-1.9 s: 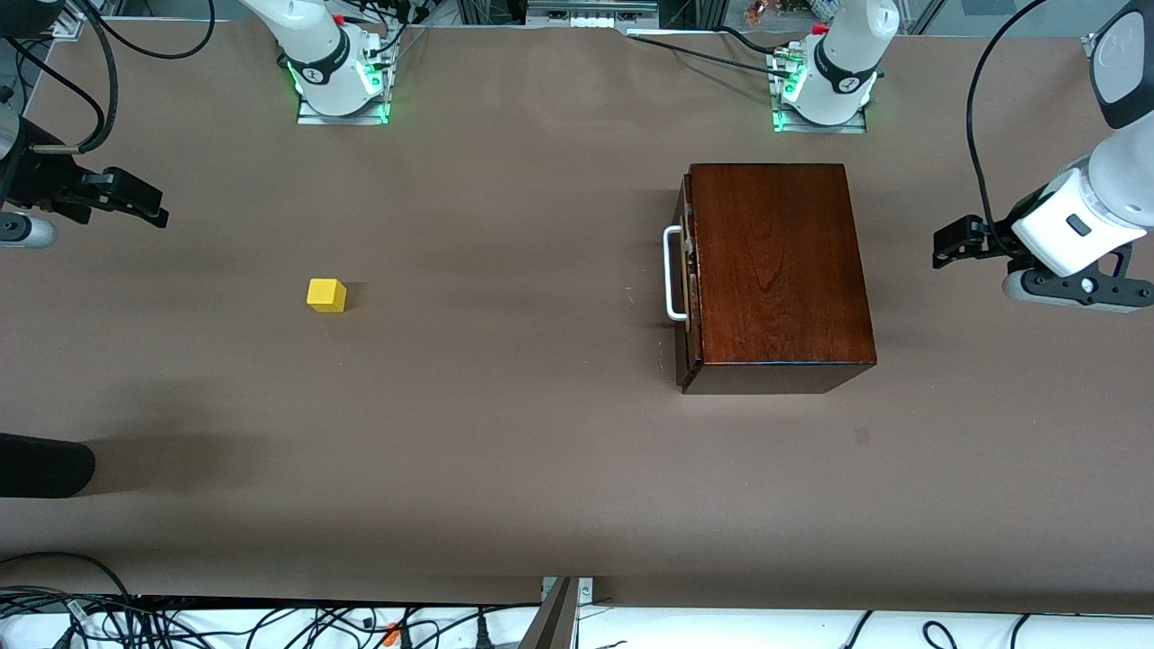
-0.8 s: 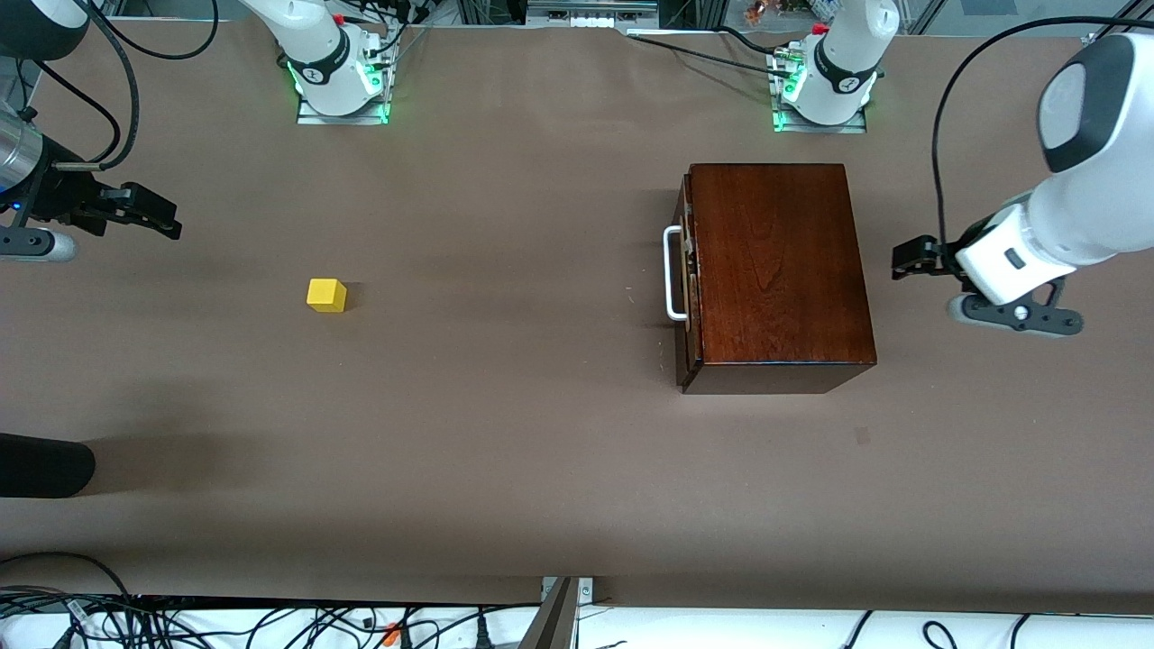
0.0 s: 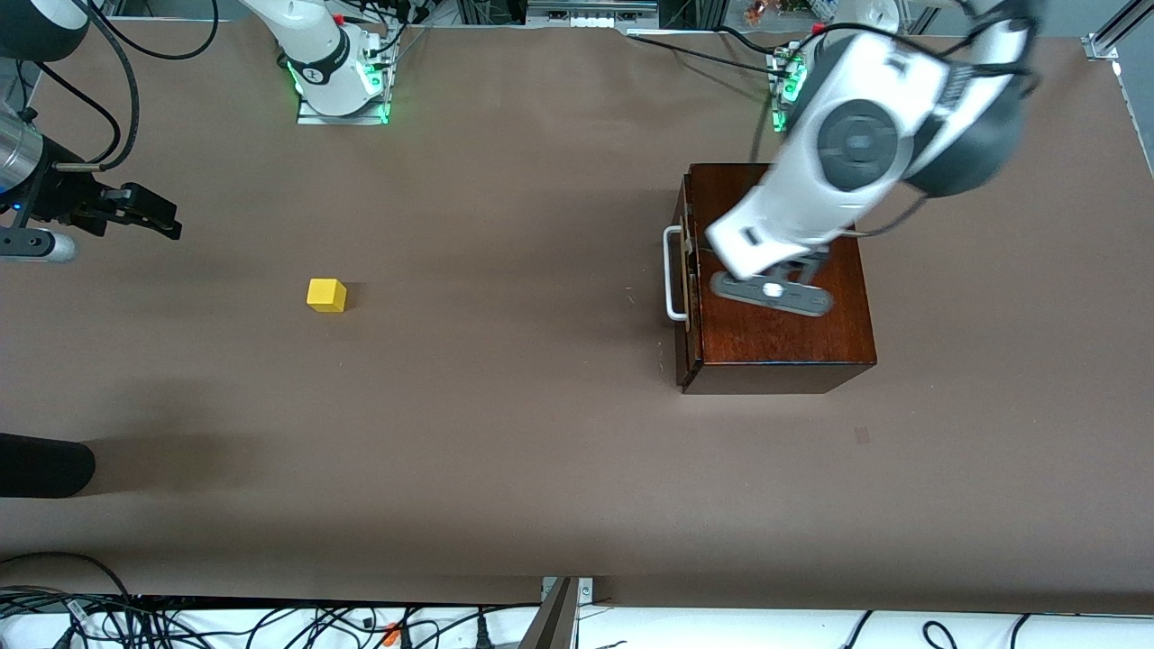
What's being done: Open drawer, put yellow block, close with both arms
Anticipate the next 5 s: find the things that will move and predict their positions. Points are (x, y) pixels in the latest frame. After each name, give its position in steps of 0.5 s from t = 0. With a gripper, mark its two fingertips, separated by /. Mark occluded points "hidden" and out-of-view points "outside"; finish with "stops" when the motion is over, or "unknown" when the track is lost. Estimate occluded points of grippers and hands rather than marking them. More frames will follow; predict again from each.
wooden drawer with white handle: (757, 276) (757, 276) (757, 276) (757, 276) (757, 276) (757, 276) (746, 276) (723, 276) (698, 276) stops
robot's left gripper: (719, 253)/(781, 267) (619, 251)/(676, 259) (607, 269)/(658, 275) (617, 269)/(669, 272) (626, 269)/(678, 272) (626, 269)/(676, 272) (613, 274)/(663, 277) (570, 269)/(619, 272) (560, 270)/(610, 273) (555, 263)/(607, 265) (631, 241)/(697, 242)
robot's right gripper: (106, 229)/(175, 233) (107, 229)/(175, 233) (108, 230)/(176, 233) (108, 230)/(176, 233) (108, 230)/(176, 233) (108, 230)/(176, 233) (108, 230)/(176, 233) (108, 229)/(177, 232) (110, 227)/(178, 230) (120, 228)/(188, 230) (179, 212)/(245, 217)

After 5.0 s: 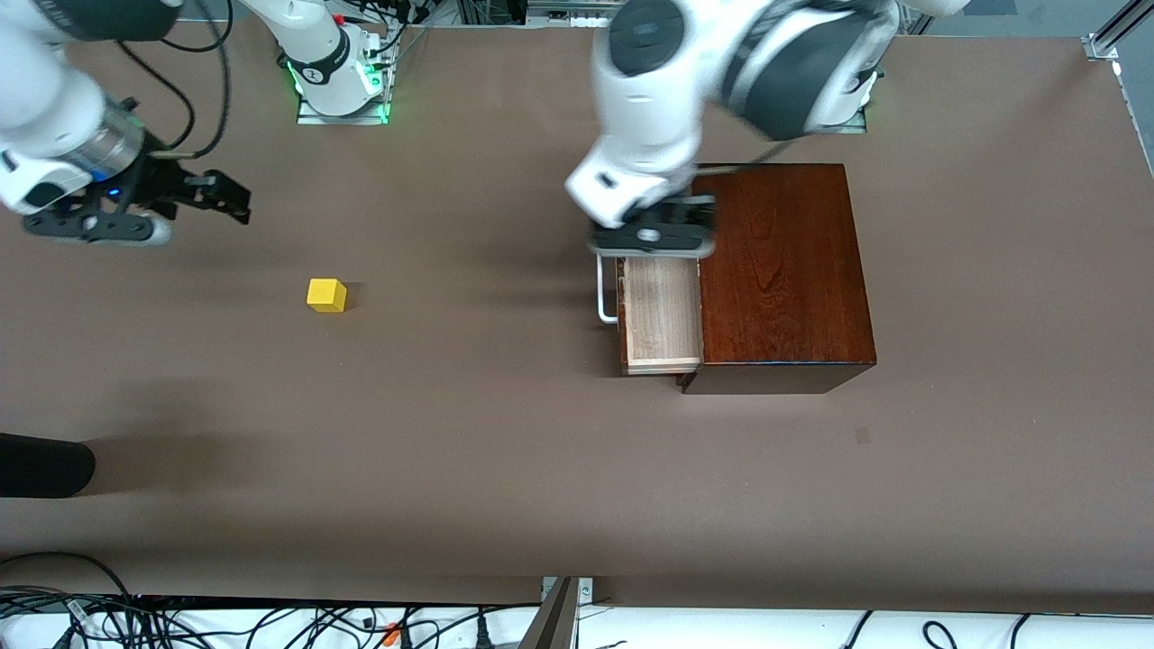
yellow block: (326, 294) (326, 294) (326, 294) (326, 294) (326, 294) (326, 294) (320, 295) (271, 257) (400, 229) (529, 201) (588, 207)
robot's left gripper: (627, 240)/(693, 241) (813, 283)/(889, 284) (929, 296)/(1006, 295) (962, 271)/(1039, 269) stops
robot's right gripper: (177, 213)/(244, 217) (208, 201)/(266, 209) (233, 254)/(284, 263) (266, 291)/(313, 299) (290, 300)/(334, 307) (308, 298)/(349, 304) (313, 304)/(338, 308) (246, 258)/(278, 262) (319, 198)/(350, 215) (507, 183)/(523, 213) (627, 208)/(633, 238)

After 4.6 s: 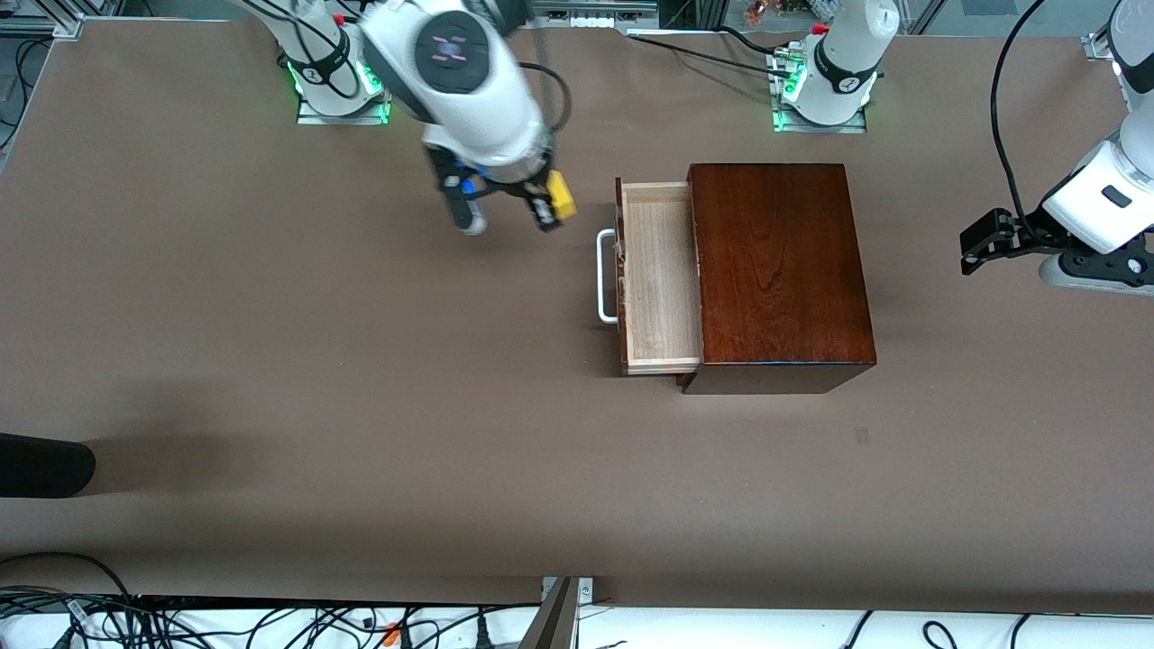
yellow block: (557, 195) (597, 211) (638, 227) (651, 243) stops
robot's left gripper: (967, 268)/(1044, 276) (967, 268)/(1044, 276) (967, 268)/(1044, 276) (967, 266)/(1043, 275) (966, 266)/(1043, 274) (967, 266)/(1043, 274) (967, 265)/(1044, 273) (967, 265)/(1044, 273) (967, 265)/(1044, 273) (967, 265)/(1043, 273) (860, 242)/(930, 264)
robot's right gripper: (538, 189)/(551, 220) (639, 212)/(643, 242) (648, 225)/(652, 253) (644, 225)/(649, 267) (604, 213)/(612, 268) (441, 203)/(479, 255) (240, 202)/(304, 232) (90, 215)/(164, 222) (44, 222)/(120, 223) (61, 220)/(136, 222) (73, 219)/(145, 218)

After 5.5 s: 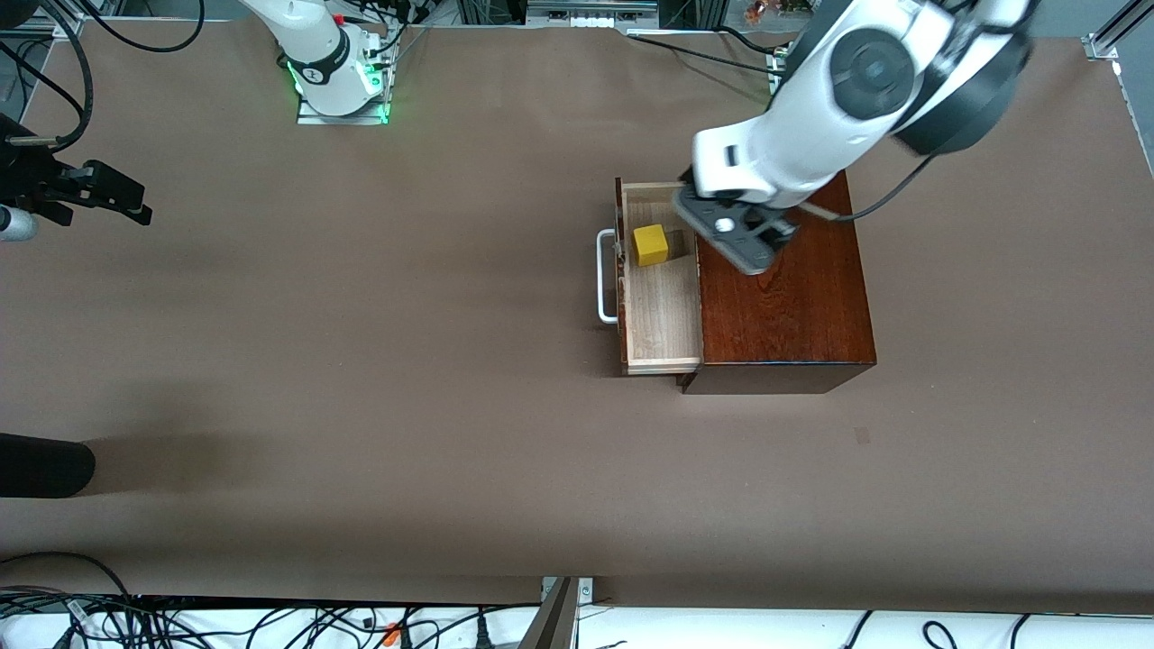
yellow block: (651, 243) hidden (651, 243) (655, 243) (665, 243) (675, 243) hidden hidden hidden hidden hidden
wooden drawer with white handle: (691, 276) (691, 276) (691, 276) (695, 276) (706, 276) (716, 276) (741, 276) (754, 276) stops
robot's left gripper: (691, 204)/(739, 247) (588, 227)/(606, 281) (573, 237)/(568, 287) (587, 236)/(578, 284) (607, 236)/(598, 285) (622, 235)/(616, 285) (653, 235)/(650, 286) (659, 237)/(657, 288) (668, 242)/(666, 293) (669, 236)/(682, 289) (736, 211)/(787, 254)

